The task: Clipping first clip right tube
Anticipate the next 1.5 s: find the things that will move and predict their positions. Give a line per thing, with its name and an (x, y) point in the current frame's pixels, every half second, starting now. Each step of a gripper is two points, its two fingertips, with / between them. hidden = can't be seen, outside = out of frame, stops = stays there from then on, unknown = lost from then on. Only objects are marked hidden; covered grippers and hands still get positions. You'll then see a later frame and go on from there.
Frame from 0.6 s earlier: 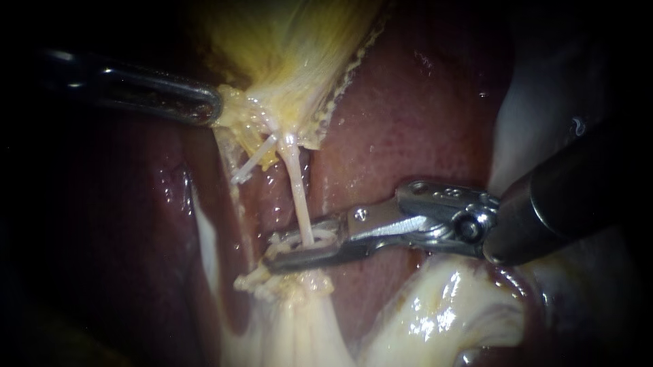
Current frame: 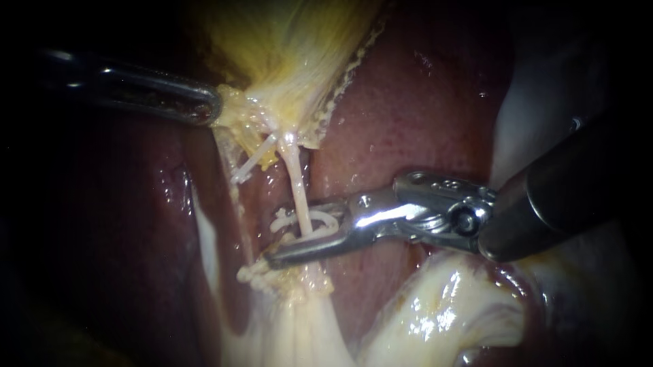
white surgical clip: (305, 229) (316, 243) (311, 278) (300, 284)
right gripper: (268, 262)/(280, 216) (285, 276)/(287, 226) (287, 319)/(276, 265) (269, 305)/(263, 291)

